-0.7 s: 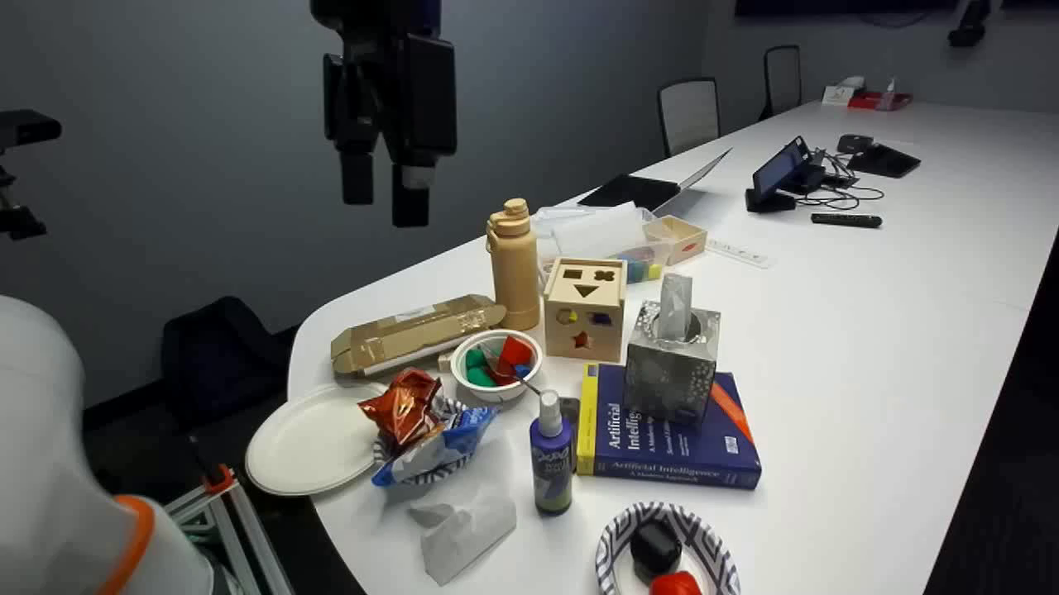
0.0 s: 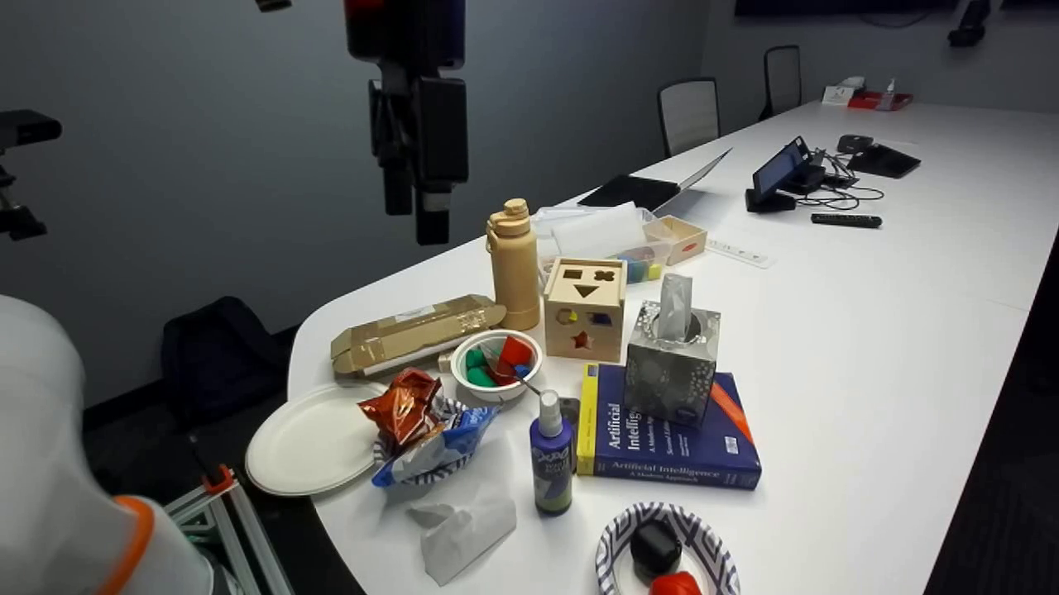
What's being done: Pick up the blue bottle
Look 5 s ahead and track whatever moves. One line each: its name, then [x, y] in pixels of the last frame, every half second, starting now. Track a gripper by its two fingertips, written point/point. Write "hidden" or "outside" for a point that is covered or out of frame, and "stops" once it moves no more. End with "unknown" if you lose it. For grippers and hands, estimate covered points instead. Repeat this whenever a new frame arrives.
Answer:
gripper: [435, 244]/[401, 218] [479, 274]/[467, 242] [481, 336]/[486, 291] [488, 378]/[495, 325] [515, 388]/[518, 336] [525, 408]/[528, 355] [533, 418]/[538, 364] [538, 425]/[545, 378] [540, 414]/[543, 399] [541, 414]/[544, 399] [548, 407]/[550, 392]

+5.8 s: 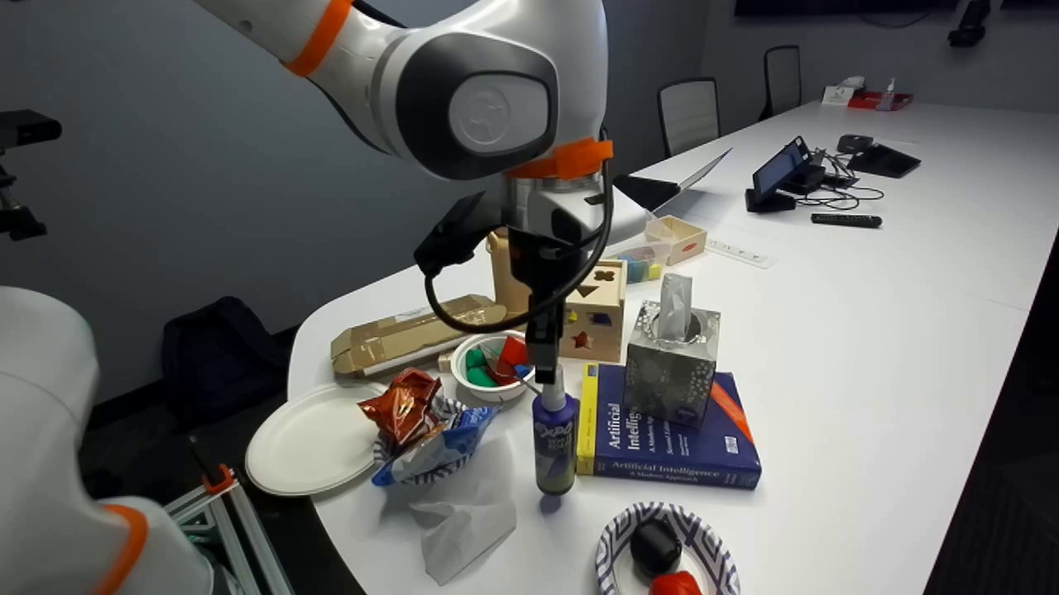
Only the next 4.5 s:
blue spray bottle: [554, 436] [553, 513] [556, 549] stops
clear plastic cap: [553, 378] [551, 367] [551, 369] [559, 401] [569, 434] [589, 468] [601, 479] [607, 476] [609, 486] [604, 496]
gripper: [546, 382]/[548, 369] [545, 368]/[547, 356] [545, 369]/[548, 356] [545, 396]/[548, 383] [562, 437]/[566, 424] [587, 469]/[592, 456] [592, 482]/[598, 468] [601, 477]/[617, 438] [605, 479]/[623, 431] [595, 486]/[615, 438]

